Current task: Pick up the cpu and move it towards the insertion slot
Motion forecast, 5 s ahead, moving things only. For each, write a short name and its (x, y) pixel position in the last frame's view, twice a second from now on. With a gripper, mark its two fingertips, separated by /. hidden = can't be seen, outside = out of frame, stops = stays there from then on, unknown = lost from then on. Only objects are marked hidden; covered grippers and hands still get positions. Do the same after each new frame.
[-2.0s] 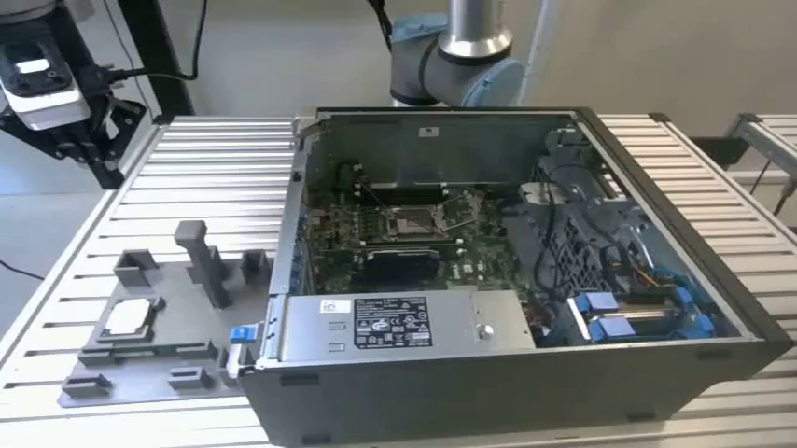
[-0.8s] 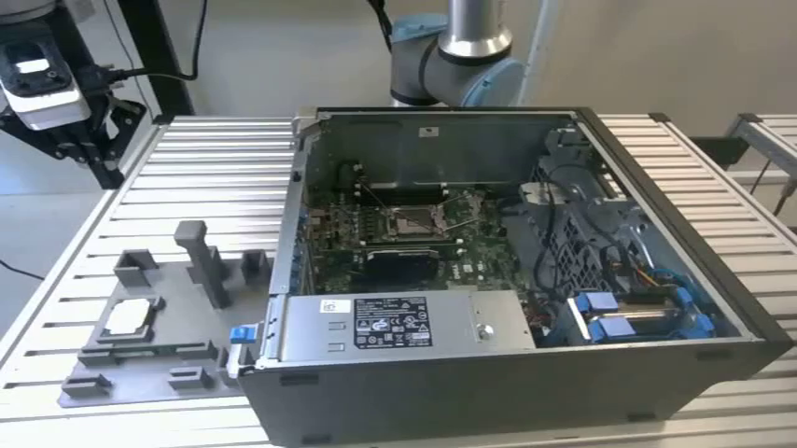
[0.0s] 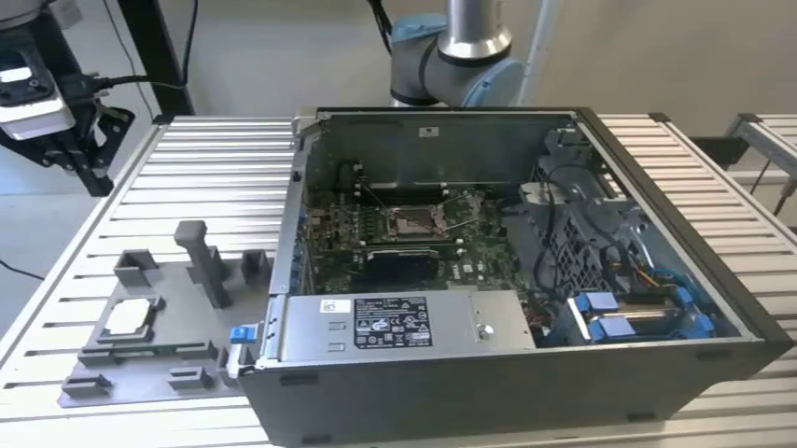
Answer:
gripper: (100, 186)/(100, 186) (94, 195)/(94, 195) (93, 197)/(93, 197) (92, 197)/(92, 197) (132, 187)/(41, 188) (132, 188)/(40, 188) (132, 188)/(40, 188) (132, 191)/(42, 191) (133, 198)/(44, 198) (133, 208)/(44, 209) (134, 216)/(45, 217)

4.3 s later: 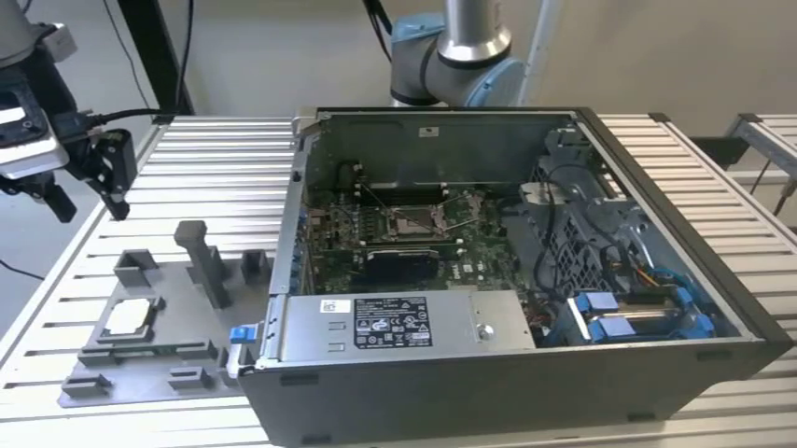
gripper: (133, 204)/(44, 205) (133, 214)/(44, 215) (135, 221)/(47, 222) (136, 227)/(49, 228) (136, 233)/(51, 234) (138, 239)/(54, 241) (140, 243)/(56, 245) (141, 246)/(57, 247) (142, 250)/(60, 251) (144, 255)/(63, 256) (146, 261)/(65, 263)

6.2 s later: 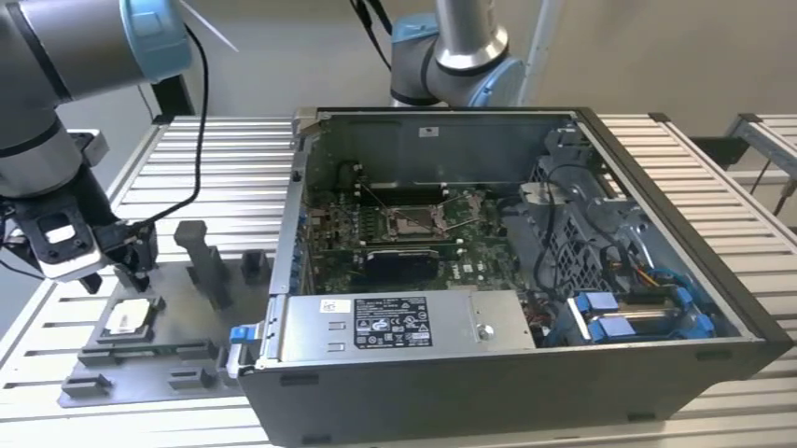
gripper: (149, 276)/(70, 278) (150, 285)/(72, 287) (152, 290)/(74, 293) (152, 293)/(75, 296) (153, 296)/(76, 300) (154, 298)/(77, 303) (155, 300)/(78, 305) stops

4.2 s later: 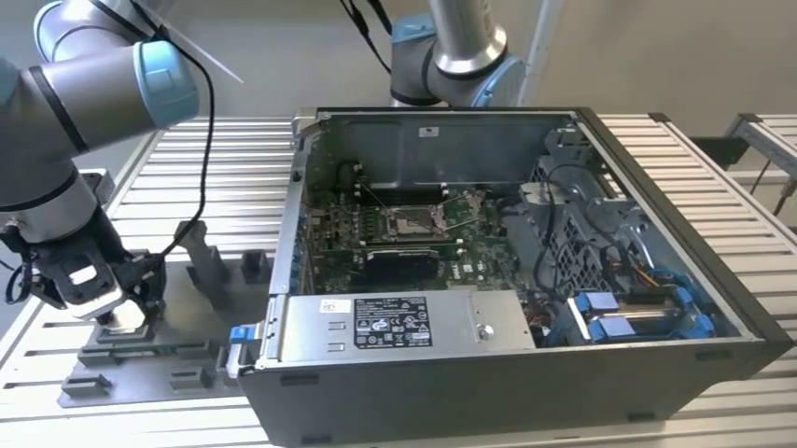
square silver CPU: (127, 316) (127, 316) (127, 316) (127, 316) (125, 314) (121, 309) (112, 296) (102, 284) (92, 272) (83, 260) (70, 247)
gripper: (156, 302)/(80, 309) (157, 303)/(80, 310) (157, 303)/(80, 310) (157, 304)/(80, 310) (123, 312)/(123, 312) (118, 305)/(118, 305) (111, 295)/(111, 295) (103, 284)/(103, 284) (95, 272)/(95, 272) (87, 259)/(87, 259) (77, 246)/(77, 246)

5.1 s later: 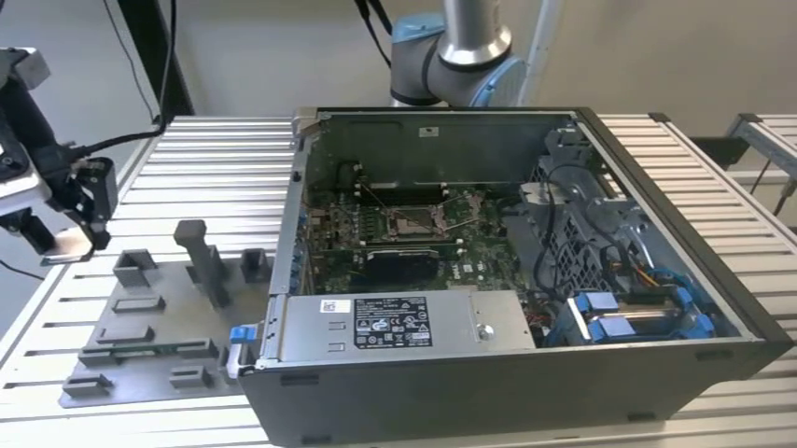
square silver CPU: (67, 244) (54, 230) (42, 215) (31, 199) (28, 196) (29, 194) (32, 194) (41, 194) (50, 193) (59, 193) (65, 193)
gripper: (75, 243)/(75, 243) (65, 228)/(65, 228) (54, 212)/(54, 212) (44, 198)/(44, 198) (40, 192)/(40, 192) (40, 192)/(40, 192) (46, 192)/(46, 192) (56, 192)/(56, 192) (63, 192)/(63, 192) (71, 192)/(71, 192) (79, 192)/(79, 192)

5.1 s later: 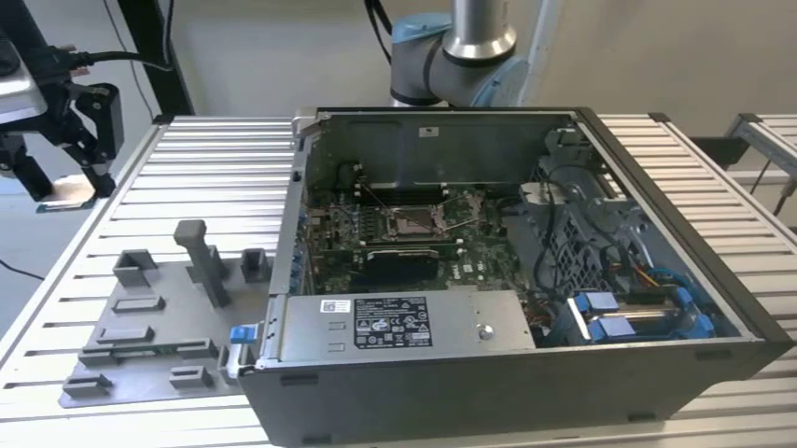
square silver CPU: (66, 193) (78, 192) (93, 192) (111, 192) (128, 191) (145, 190) (162, 189) (179, 189) (196, 188) (213, 187) (230, 187)
gripper: (81, 192)/(81, 192) (91, 192)/(91, 192) (107, 192)/(107, 192) (125, 192)/(125, 192) (141, 192)/(141, 192) (157, 193)/(157, 193) (175, 193)/(175, 193) (192, 193)/(192, 193) (208, 193)/(208, 193) (225, 193)/(225, 193) (241, 193)/(241, 193)

